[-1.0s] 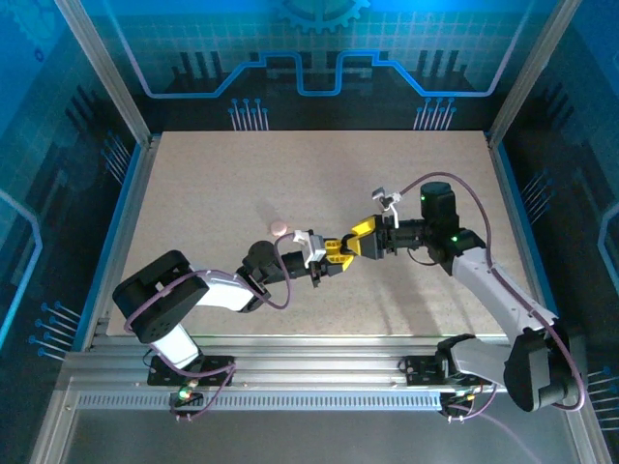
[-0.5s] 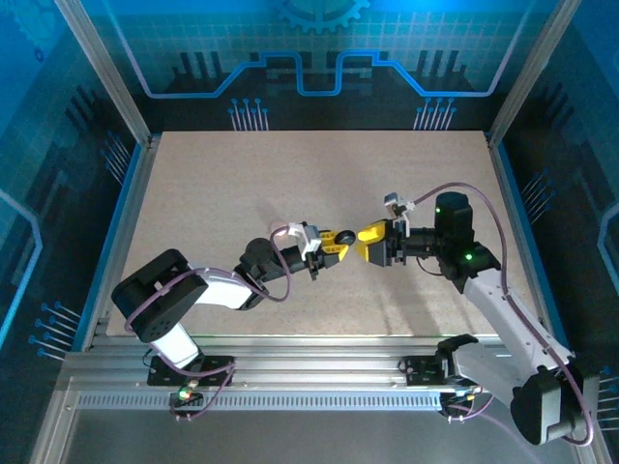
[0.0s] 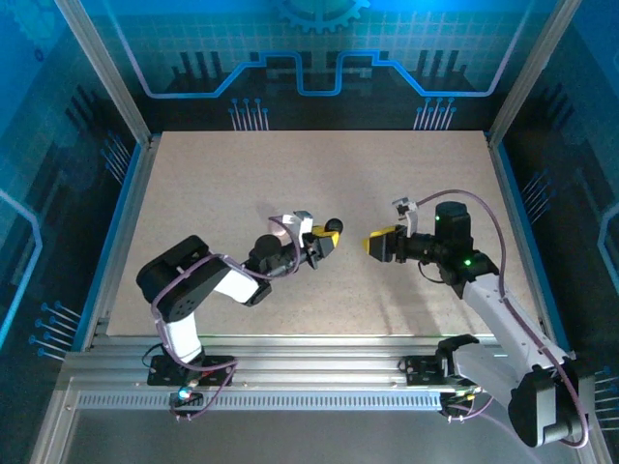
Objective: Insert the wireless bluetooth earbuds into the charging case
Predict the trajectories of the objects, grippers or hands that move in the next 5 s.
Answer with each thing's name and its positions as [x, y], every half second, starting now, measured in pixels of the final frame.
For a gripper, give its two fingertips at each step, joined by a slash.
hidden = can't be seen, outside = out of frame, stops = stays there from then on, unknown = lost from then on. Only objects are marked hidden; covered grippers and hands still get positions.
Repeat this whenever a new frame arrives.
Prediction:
robot's left gripper: [333, 231]/[336, 233] [340, 231]/[343, 230] [336, 225]/[339, 222] [333, 226]/[337, 224] [333, 227]/[337, 224] [330, 231]/[337, 226] [322, 234]/[333, 228] [268, 218]/[293, 209] [191, 243]/[226, 239] [200, 231]/[234, 231] [188, 212]/[222, 207]
robot's right gripper: [363, 241]/[371, 236] [365, 242]/[374, 239] [367, 245]/[378, 243] [368, 244]/[379, 242] [368, 245]/[379, 243] [369, 245]/[379, 243] [369, 246]/[380, 244] [380, 238]/[396, 237] [407, 226]/[440, 226] [408, 219]/[441, 217] [398, 221]/[430, 216]

